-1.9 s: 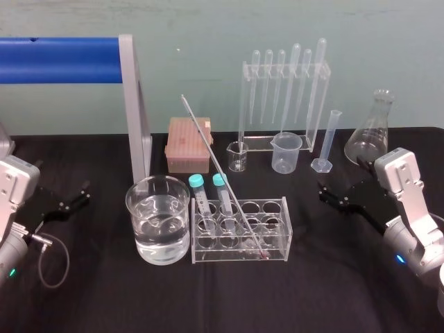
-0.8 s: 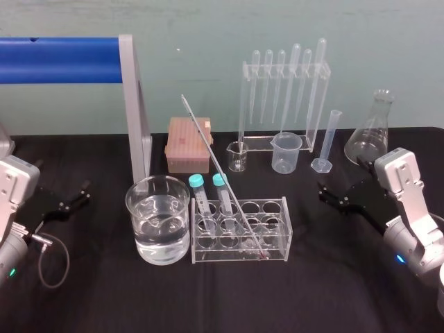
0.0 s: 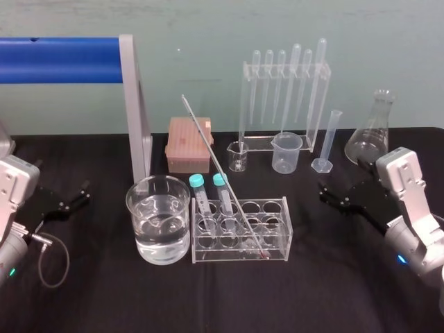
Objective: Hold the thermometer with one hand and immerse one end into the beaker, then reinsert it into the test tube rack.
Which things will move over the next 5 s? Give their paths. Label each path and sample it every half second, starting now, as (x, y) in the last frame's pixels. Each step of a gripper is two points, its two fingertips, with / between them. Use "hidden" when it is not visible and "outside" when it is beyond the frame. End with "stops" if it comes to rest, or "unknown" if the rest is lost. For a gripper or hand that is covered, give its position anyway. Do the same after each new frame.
glass thermometer: (223, 176) (223, 176) (223, 176) (223, 176) (223, 176) (223, 176) (223, 176) (223, 176) (222, 169) (225, 142) (245, 105)
robot's right gripper: (319, 178)/(356, 158) (289, 174)/(323, 154) (221, 176)/(247, 149) (190, 158)/(217, 132) (184, 152)/(210, 126) (186, 150)/(209, 127) (193, 143)/(203, 132) (200, 140)/(202, 137) (199, 132)/(201, 130) (211, 105)/(213, 103) (241, 61)/(244, 59)

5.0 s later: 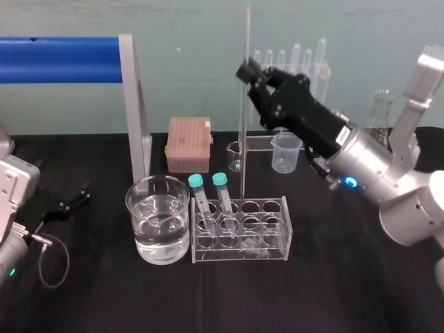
glass thermometer: (245, 105) (191, 49) (147, 107) (148, 142) (151, 156) (151, 160) (151, 161) (151, 162) (151, 162) (150, 165) (150, 166)
robot's right gripper: (241, 61)/(244, 59) outside (134, 70)/(136, 68) (135, 107)/(136, 104) (135, 121)/(137, 119) (136, 124)/(138, 122) (136, 127)/(137, 125) (135, 127)/(137, 124) (135, 128)/(137, 125) stops

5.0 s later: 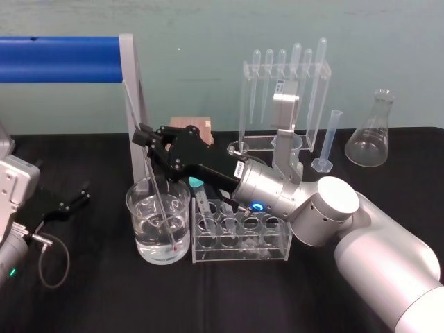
glass thermometer: (150, 166) (150, 165) (150, 165) (149, 164) (149, 164) (149, 164) (148, 164) (148, 164) (149, 160) (177, 76) (205, 66)
robot's right gripper: (134, 131)/(136, 128) (134, 130)/(135, 127) (134, 129)/(136, 127) (133, 129)/(135, 127) (133, 129)/(135, 127) (134, 129)/(135, 127) (133, 129)/(134, 126) (133, 130)/(135, 127) (134, 125)/(136, 123) (155, 12)/(157, 10) (228, 14)/(230, 11)

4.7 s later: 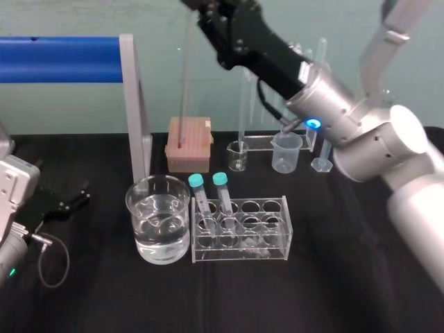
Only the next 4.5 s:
glass thermometer: (188, 43) (216, 81) (243, 118) (250, 141) (243, 155) (236, 167) (231, 171) (225, 175) stops
robot's right gripper: outside (239, 58)/(241, 55) (252, 101)/(254, 99) (239, 103)/(241, 101) (231, 121)/(233, 118) (225, 133)/(227, 131) (223, 137)/(224, 135) (217, 139)/(226, 129) (210, 145)/(231, 122) (278, 139)/(313, 121)

